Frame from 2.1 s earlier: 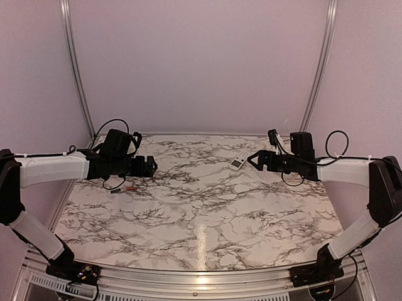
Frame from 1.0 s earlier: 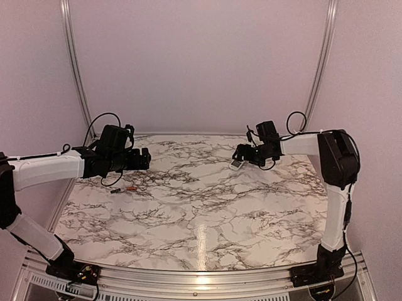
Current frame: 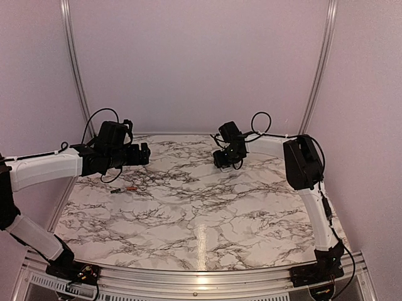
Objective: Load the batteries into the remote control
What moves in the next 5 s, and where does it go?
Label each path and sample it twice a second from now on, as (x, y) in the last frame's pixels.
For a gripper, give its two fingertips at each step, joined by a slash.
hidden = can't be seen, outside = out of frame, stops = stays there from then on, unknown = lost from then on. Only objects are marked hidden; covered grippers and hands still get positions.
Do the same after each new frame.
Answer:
white remote control: (225, 163) (225, 170) (222, 184) (219, 201) (215, 215) (215, 219) (215, 217) (211, 197) (207, 170) stops
robot's left gripper: (127, 154)/(150, 152) (126, 149)/(149, 147) (139, 154)/(160, 164) (171, 183)/(181, 211) (192, 203)/(193, 224) (194, 212)/(194, 221) (196, 214)/(196, 222) (196, 188)/(198, 194) (200, 178)/(200, 183) (204, 180)/(204, 184) (204, 179)/(204, 183)
robot's right gripper: (216, 165)/(227, 162) (218, 174)/(226, 172) (212, 169)/(219, 168) (213, 207)/(219, 205) (202, 219)/(206, 216) (202, 223)/(206, 221) (204, 218)/(209, 214) (229, 151)/(236, 134) (218, 162)/(218, 147) (209, 167)/(205, 156) (201, 161)/(200, 159)

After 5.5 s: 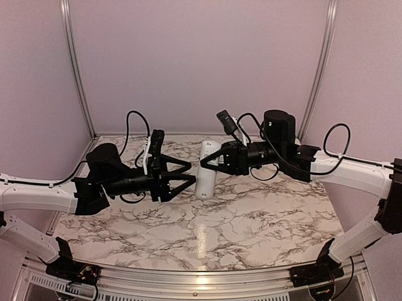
white remote control: (207, 170) (206, 187) (203, 199) (201, 207) (199, 209) stops
white battery cover: (205, 186) (205, 200) (203, 211) (201, 219) (200, 220) stops
robot's left gripper: (191, 166)/(195, 180) (188, 190)/(193, 209) (192, 206)/(194, 220) (197, 216)/(197, 225) (197, 219)/(197, 227) (197, 222)/(196, 230) (196, 220)/(196, 229) (196, 216)/(196, 225) (196, 213)/(196, 225) (195, 216)/(195, 230) (195, 214)/(195, 227)
robot's right gripper: (202, 163)/(201, 161) (199, 180)/(201, 180) (201, 194)/(202, 195) (191, 203)/(193, 204) (190, 202)/(191, 203) (189, 202)/(191, 203) (188, 202)/(190, 203) stops

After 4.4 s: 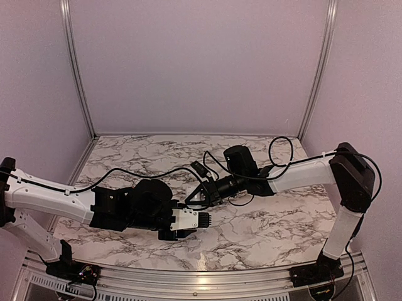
robot's left gripper: (195, 216)/(195, 230) (195, 214)/(195, 227) (196, 214)/(196, 230) (197, 213)/(198, 228) (197, 210)/(197, 227) (197, 208)/(197, 227) (196, 208)/(196, 227) (195, 207)/(195, 227) (194, 212)/(194, 223) (193, 208)/(193, 225) (195, 212)/(194, 231)

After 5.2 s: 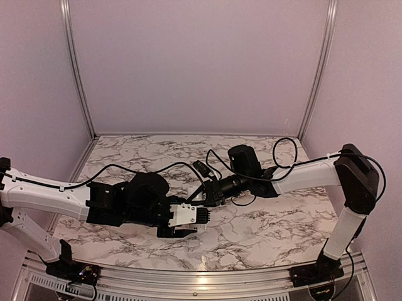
robot's left gripper: (196, 213)/(195, 231) (198, 211)/(198, 228) (197, 211)/(197, 225) (191, 201)/(193, 219) (194, 214)/(194, 230) (196, 218)/(196, 231) (196, 218)/(196, 230) (197, 218)/(197, 228) (197, 217)/(197, 226) (196, 214)/(196, 224) (197, 210)/(197, 220)

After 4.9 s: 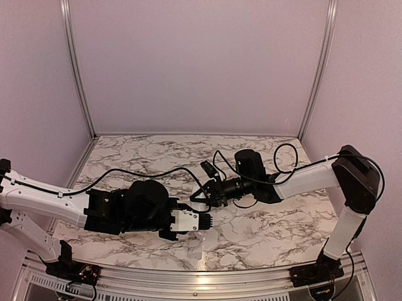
white remote control: (199, 209) (201, 208) (204, 209) (206, 209) (210, 202) (213, 197) (213, 197) (211, 195) (210, 192) (208, 190) (207, 188)
robot's left gripper: (197, 211)/(197, 221) (196, 211)/(196, 221) (189, 210)/(190, 221) (180, 195)/(187, 211) (155, 165)/(170, 175) (123, 164)/(138, 170) (114, 176)/(125, 180) (164, 181)/(179, 192) (194, 188)/(211, 200) (198, 188)/(213, 196) (199, 188)/(213, 196)
robot's right gripper: (191, 200)/(192, 201) (194, 198)/(195, 200) (198, 198)/(199, 199) (201, 201)/(203, 203) (206, 191)/(208, 193) (208, 189)/(209, 189) (208, 189)/(209, 189) (207, 188)/(208, 189) (206, 182)/(207, 184) (205, 181)/(206, 182) (205, 179)/(206, 181)

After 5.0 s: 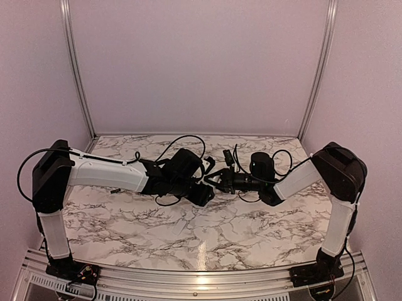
orange battery: hidden hidden hidden (131, 189) (131, 189) (131, 189) (131, 189) (133, 188) (145, 178) (168, 166) (187, 181)
robot's left gripper: (199, 189)/(212, 196) (199, 190)/(209, 197) (197, 192)/(205, 200) (179, 179)/(191, 194) (133, 171)/(146, 183) (127, 176)/(137, 186) (126, 180)/(134, 189) (132, 185)/(135, 189) (142, 188)/(143, 189) (169, 155)/(170, 156) (189, 184)/(189, 186)
robot's right gripper: (205, 179)/(206, 181) (205, 178)/(207, 182) (205, 184)/(206, 186) (207, 175)/(208, 176) (212, 184)/(213, 186) (212, 185)/(212, 186) (212, 185)/(212, 186) (211, 183)/(211, 184) (211, 184)/(212, 186) (210, 182)/(211, 183) (208, 184)/(209, 185)

